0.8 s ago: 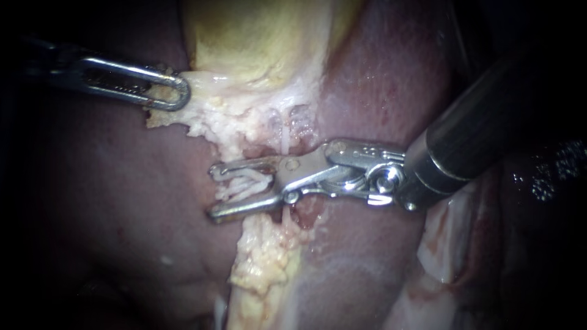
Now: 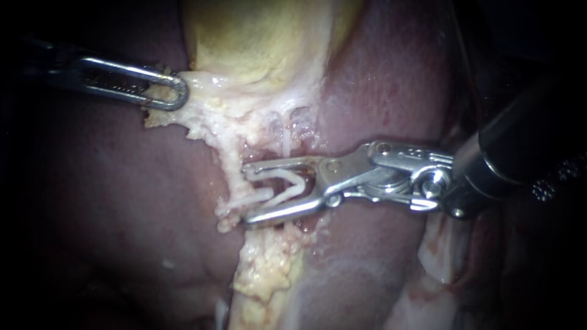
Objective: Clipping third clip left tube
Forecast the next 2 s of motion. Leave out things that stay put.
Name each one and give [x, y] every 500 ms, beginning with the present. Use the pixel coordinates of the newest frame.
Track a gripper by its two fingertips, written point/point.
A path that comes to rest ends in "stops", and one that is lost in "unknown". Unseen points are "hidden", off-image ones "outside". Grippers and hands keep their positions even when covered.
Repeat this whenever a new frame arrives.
white surgical clip: [276, 188] [282, 171] [254, 177] [243, 177] [231, 177]
right gripper: [244, 169]/[241, 222] [251, 152]/[251, 203] [227, 154]/[225, 208] [213, 154]/[211, 206] [199, 155]/[196, 204]

